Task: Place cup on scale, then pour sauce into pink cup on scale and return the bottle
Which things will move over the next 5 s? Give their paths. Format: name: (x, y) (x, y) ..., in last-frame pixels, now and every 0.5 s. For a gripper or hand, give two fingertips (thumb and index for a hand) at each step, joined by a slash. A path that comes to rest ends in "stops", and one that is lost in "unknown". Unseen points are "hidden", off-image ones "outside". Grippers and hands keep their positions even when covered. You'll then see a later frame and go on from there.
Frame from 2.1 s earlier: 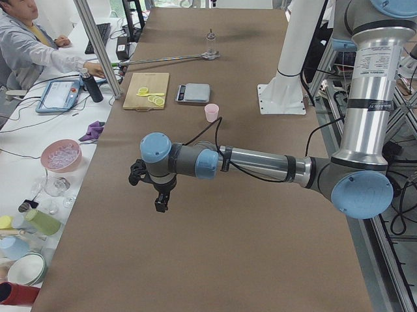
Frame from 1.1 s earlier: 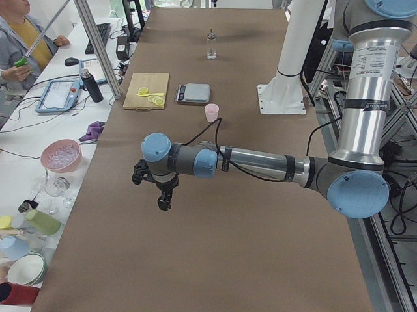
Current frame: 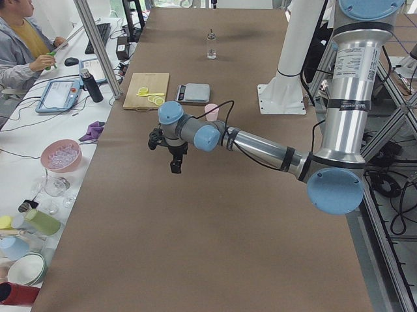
pink plastic cup: (212, 112) (212, 112) (212, 112) (212, 112) (211, 113) (210, 109) (207, 96) (200, 89) (195, 85) (192, 86) hidden
hand on the left: (52, 57)/(55, 62) (48, 62)/(51, 68) (44, 66)/(47, 72) stops
hand on the right: (63, 45)/(67, 44) (36, 33)/(40, 31) (10, 23)/(14, 18) (10, 21)/(14, 16) stops
robot's left gripper: (179, 173)/(184, 155) (200, 135)/(202, 121) (214, 123)/(214, 111) (212, 121)/(212, 109) (210, 121)/(211, 113) (211, 112)/(211, 112) (207, 93)/(207, 93) (200, 85)/(200, 84) (195, 87)/(195, 86) (192, 90)/(192, 86) (193, 99)/(193, 87)

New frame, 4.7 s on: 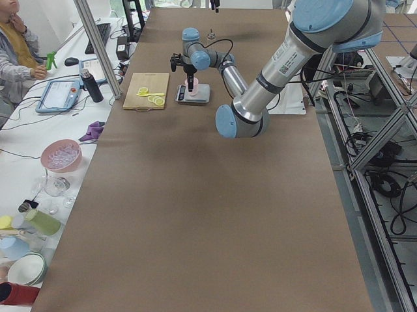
robot's left gripper: (191, 92)/(190, 84) (194, 103)/(194, 90) (191, 110)/(192, 97) (189, 112)/(190, 99) (188, 113)/(188, 100) stops
robot's right gripper: (217, 12)/(213, 10) (219, 13)/(214, 11) (224, 17)/(217, 15) (223, 24)/(214, 23) (219, 30)/(209, 29) (219, 35)/(208, 34) (217, 40)/(207, 39) (214, 40)/(205, 39) (216, 42)/(206, 41) (215, 47)/(205, 45) (214, 48)/(205, 47)

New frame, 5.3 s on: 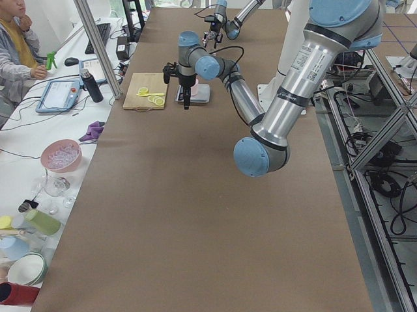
clear glass sauce bottle: (211, 45) (211, 45) (209, 44) (206, 41) (204, 44) (203, 50) (202, 56) (200, 59) (198, 61) (196, 64) (194, 63)
hand on the left: (44, 66)/(47, 72) (44, 66)/(47, 72) (44, 66)/(47, 72) (44, 66)/(47, 72) (36, 57)/(39, 61) (24, 43)/(28, 44) (12, 30)/(17, 28) (8, 24)/(13, 21) (6, 21)/(12, 17) (5, 18)/(11, 13) (20, 34)/(27, 34)
hand on the right: (20, 21)/(22, 16) (21, 23)/(23, 17) (26, 24)/(29, 19) (39, 26)/(41, 21) (43, 34)/(46, 30) (44, 44)/(47, 42) (44, 55)/(48, 54) (44, 58)/(48, 57) stops
robot's left gripper: (186, 109)/(187, 97) (187, 107)/(187, 95) (187, 107)/(187, 95) (186, 107)/(186, 95) (184, 106)/(185, 94) (176, 110)/(178, 98) (170, 116)/(172, 104) (164, 120)/(167, 108) (160, 126)/(165, 113) (152, 142)/(162, 130) (151, 151)/(161, 137)
robot's right gripper: (213, 48)/(204, 47) (214, 48)/(206, 47) (213, 49)/(205, 48) (209, 47)/(201, 46) (203, 50)/(196, 48) (201, 56)/(194, 54) (203, 64)/(197, 58) (203, 66)/(197, 59) (198, 68)/(191, 60) stops

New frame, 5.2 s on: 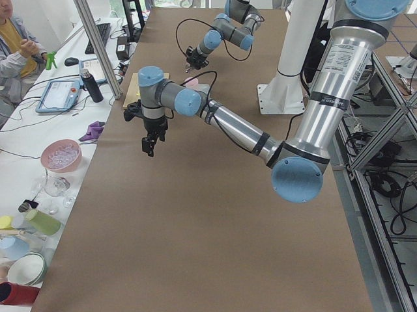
clear glass sauce bottle: (194, 63) (193, 63) (192, 63) (192, 63) (192, 62) (192, 61) (191, 55) (190, 48) (189, 35) stops
hand on the left: (27, 40)/(34, 43) (37, 61)/(41, 67) (40, 68)/(44, 76) stops
robot's right gripper: (196, 65)/(188, 59) (196, 63)/(187, 57) (195, 61)/(186, 57) (195, 59)/(185, 56) (194, 58)/(184, 55) (193, 58)/(184, 54) (197, 60)/(188, 54) (192, 53)/(184, 47) (189, 38)/(183, 32) (191, 37)/(186, 33) (191, 35)/(186, 32)

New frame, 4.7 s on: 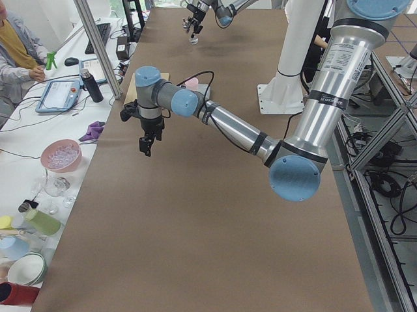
clear glass sauce bottle: (190, 34) (191, 32) (193, 31) (194, 31) (196, 31) (198, 32) (199, 33) stops
robot's left gripper: (148, 155)/(159, 141) (148, 155)/(158, 140) (148, 154)/(158, 140) (148, 154)/(158, 139) (148, 153)/(158, 139) (148, 153)/(158, 139) (147, 152)/(158, 138) (147, 152)/(157, 137) (147, 151)/(157, 137) (149, 150)/(159, 136) (158, 162)/(166, 146)
robot's right gripper: (191, 37)/(186, 33) (191, 35)/(187, 32) (194, 35)/(189, 32) (196, 34)/(190, 31) (197, 35)/(191, 32) (197, 36)/(192, 33) (199, 37)/(193, 34) (204, 37)/(197, 33) (213, 29)/(205, 26) (204, 19)/(201, 16) (196, 19)/(197, 15)

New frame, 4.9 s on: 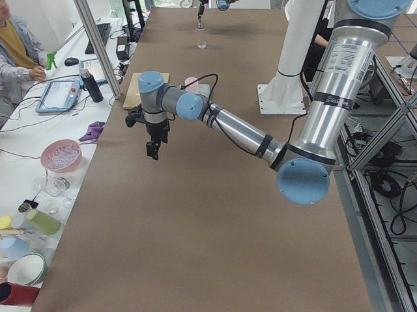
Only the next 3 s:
robot's left gripper: (157, 161)/(166, 145) (155, 173)/(163, 156) (148, 206)/(158, 186) (157, 228)/(164, 205) (163, 228)/(170, 205) (175, 230)/(181, 207) (176, 230)/(182, 207)
robot's right gripper: (198, 19)/(198, 15) (193, 17)/(194, 12) (196, 6)/outside (202, 2)/outside (207, 4)/outside stops

